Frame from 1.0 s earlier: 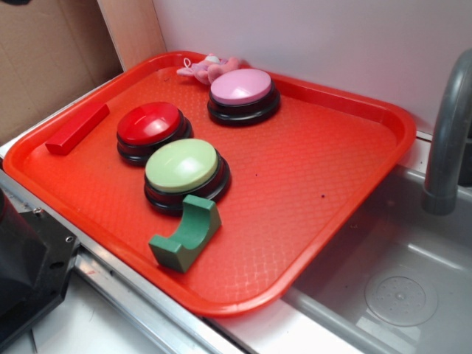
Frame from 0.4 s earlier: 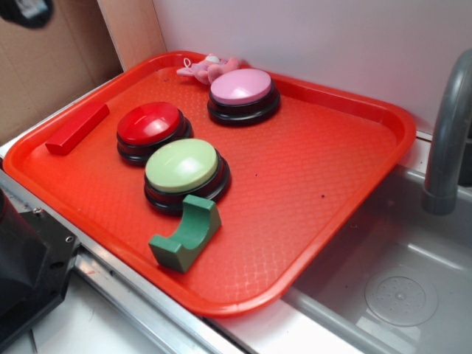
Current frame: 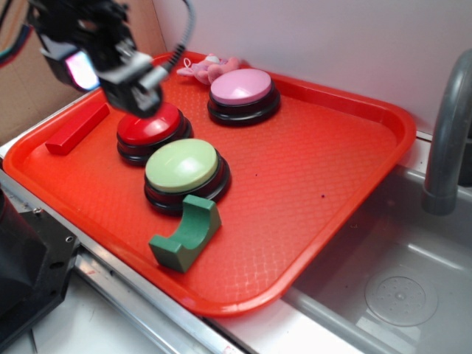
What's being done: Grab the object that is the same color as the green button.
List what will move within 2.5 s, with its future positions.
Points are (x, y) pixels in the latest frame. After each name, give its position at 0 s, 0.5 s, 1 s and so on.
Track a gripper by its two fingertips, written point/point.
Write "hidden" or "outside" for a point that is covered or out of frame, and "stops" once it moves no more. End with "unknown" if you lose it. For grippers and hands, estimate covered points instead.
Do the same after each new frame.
green arch block: (185, 234) (185, 234) (185, 234) (185, 234) (182, 236) (184, 185)
robot's right gripper: (99, 90)/(144, 108) (144, 183)/(198, 202) (150, 235)/(205, 258) (155, 255)/(207, 280) (158, 256)/(200, 275) (159, 186)/(200, 201)

